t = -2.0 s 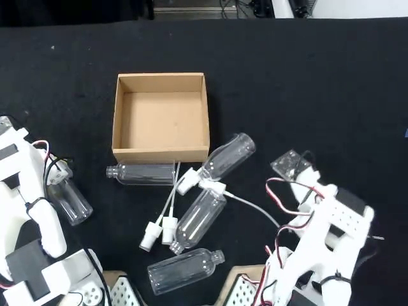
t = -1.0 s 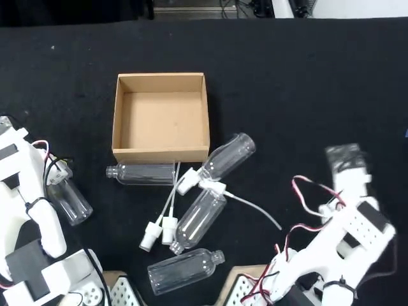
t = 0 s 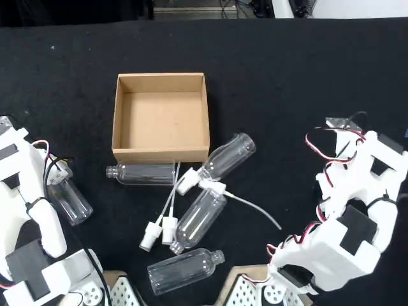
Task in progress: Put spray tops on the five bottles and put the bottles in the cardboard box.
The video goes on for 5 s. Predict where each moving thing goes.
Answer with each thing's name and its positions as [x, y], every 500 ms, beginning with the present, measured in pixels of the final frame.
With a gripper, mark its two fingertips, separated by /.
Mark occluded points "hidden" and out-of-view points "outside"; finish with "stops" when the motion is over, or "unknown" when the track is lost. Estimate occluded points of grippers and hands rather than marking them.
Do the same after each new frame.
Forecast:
clear plastic bottle: [68, 198] [68, 198] [68, 198] [82, 182] [99, 162] [116, 143] [146, 147] [164, 149] [171, 147] [170, 142] [170, 142]
white spray top with tube: hidden hidden hidden hidden hidden [224, 36] [213, 40] [208, 41] stops
left gripper: [51, 194]/[72, 177] [51, 194]/[72, 177] [51, 194]/[72, 177] [64, 176]/[88, 162] [80, 154]/[108, 145] [97, 133]/[129, 127] [138, 128]/[168, 139] [160, 129]/[189, 148] [165, 131]/[196, 150] [157, 125]/[191, 139] [156, 124]/[191, 138]
right gripper: [326, 189]/[341, 191] [326, 194]/[341, 192] [348, 164]/[365, 162] [315, 123]/[336, 122] [267, 82]/[293, 80] [219, 40]/[250, 38] [198, 37]/[229, 32] [192, 39]/[222, 33] stops

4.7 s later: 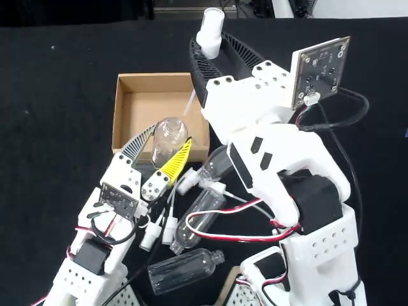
clear plastic bottle: [170, 142] [170, 142] [170, 142] [170, 142] [170, 142] [170, 143] [170, 143] [168, 141] [152, 125] [125, 96] [135, 90]
white spray top with tube: [208, 41] [209, 41] [204, 46] [182, 63] [181, 77] [173, 123] [174, 123] [172, 122] [150, 104] [113, 66] [130, 58]
left gripper: [156, 124]/[191, 138] [156, 124]/[191, 138] [156, 124]/[191, 138] [156, 124]/[191, 140] [156, 124]/[191, 139] [156, 124]/[191, 139] [156, 124]/[191, 138] [155, 124]/[189, 137] [137, 109]/[171, 118] [104, 79]/[142, 80] [119, 75]/[151, 76]
right gripper: [193, 38]/[222, 32] [194, 39]/[225, 33] [189, 44]/[220, 38] [167, 66]/[193, 55] [170, 74]/[197, 62] [182, 99]/[215, 79] [260, 103]/[270, 102] [259, 125]/[267, 122] [258, 138]/[265, 134] stops

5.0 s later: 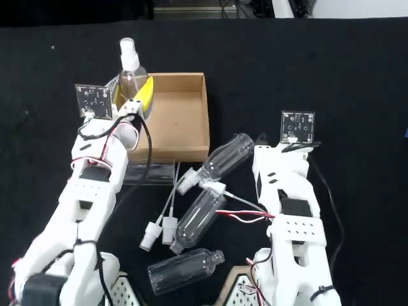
clear plastic bottle: [135, 90] [133, 91] [131, 92] [130, 92] [129, 92] [126, 90] [127, 90] [130, 90] stops
white spray top with tube: [130, 58] [128, 61] [126, 64] [125, 66] [123, 65] [120, 64] [122, 64] [125, 66] stops
left gripper: [119, 75]/[151, 76] [118, 76]/[148, 77] [117, 78]/[145, 77] [116, 79]/[144, 77] [115, 78]/[142, 76] [112, 77]/[140, 75] [113, 77]/[143, 76] [114, 79]/[147, 77] [110, 80]/[145, 78] [102, 92]/[141, 89] [99, 152]/[131, 147]

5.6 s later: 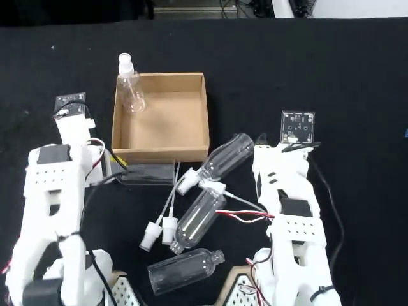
clear plastic bottle: [143, 173] [143, 173] [142, 180] [142, 175] [142, 173] [142, 171] [140, 174] [138, 176] [137, 177] [134, 177] [118, 173]
left gripper: [96, 166]/[126, 163] [99, 171]/[126, 161] [102, 180]/[126, 177] [97, 175]/[124, 170] [114, 172]/[137, 162] [113, 172]/[137, 159] [107, 178]/[130, 168] [100, 183]/[123, 177] [110, 186]/[131, 178] [124, 185]/[144, 171] [92, 184]/[110, 170]

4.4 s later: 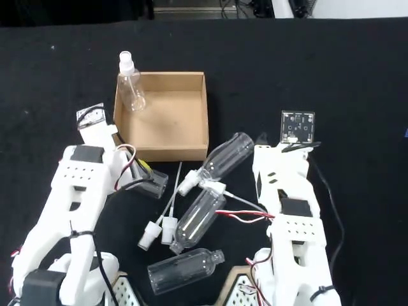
clear plastic bottle: [137, 177] [121, 174] [108, 171] [108, 171] [108, 173] [107, 181] [89, 210] [80, 228] [85, 229] [84, 228] [60, 221]
left gripper: [131, 185]/[150, 171] [99, 184]/[117, 170] [73, 180]/[91, 164] [73, 170]/[99, 140] [80, 181]/[108, 143] [81, 186]/[102, 159] [62, 186]/[81, 164] [54, 196]/[77, 175] [60, 215]/[90, 196] [61, 228]/[96, 211] [41, 221]/[73, 204]

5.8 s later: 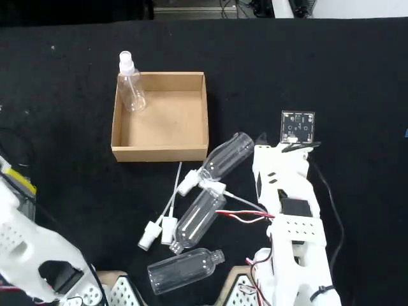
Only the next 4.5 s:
clear plastic bottle: [22, 209] [24, 209] [24, 210] [24, 211] [21, 212] [18, 213] [10, 214] [4, 222] [8, 233] hidden
left gripper: [9, 210]/[36, 192] [6, 212]/[30, 202] [9, 214]/[38, 203] [12, 217]/[46, 204] [11, 217]/[47, 204] [7, 215]/[42, 206] [4, 216]/[31, 210] [1, 216]/[25, 204] [1, 215]/[35, 197] outside
right gripper: [258, 138]/[265, 133] [258, 140]/[265, 135] [258, 140]/[265, 135] [258, 140]/[265, 135] [258, 140]/[265, 135] [258, 140]/[265, 135] [258, 140]/[265, 135] [255, 141]/[262, 136] [230, 162]/[236, 155] [177, 207]/[181, 196]

